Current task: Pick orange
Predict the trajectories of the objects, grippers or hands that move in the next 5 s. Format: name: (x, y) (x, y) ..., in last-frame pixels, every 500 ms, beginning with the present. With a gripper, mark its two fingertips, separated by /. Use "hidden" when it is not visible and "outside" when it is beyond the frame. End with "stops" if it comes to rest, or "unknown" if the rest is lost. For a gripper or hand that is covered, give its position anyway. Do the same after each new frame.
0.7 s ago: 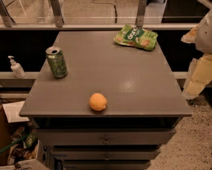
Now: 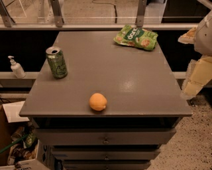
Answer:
robot gripper: (184, 97)/(179, 40) (170, 100)/(165, 45) (157, 102)/(151, 50) (148, 104)/(142, 54) (143, 108)/(140, 58) (128, 107)/(128, 59) (116, 108)/(118, 62) (107, 112)/(109, 66) (100, 117)/(102, 71) (94, 119)/(96, 77) (92, 112)/(94, 80)

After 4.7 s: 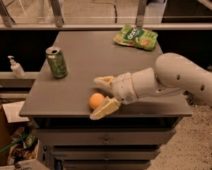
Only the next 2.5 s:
orange: (98, 102) (98, 97) (99, 92) (101, 84) (106, 73) (112, 61)
robot gripper: (92, 118)/(95, 80) (92, 109)/(94, 80) (92, 101)/(94, 80) (93, 92)/(95, 76) (98, 79)/(101, 64) (102, 67)/(107, 52)

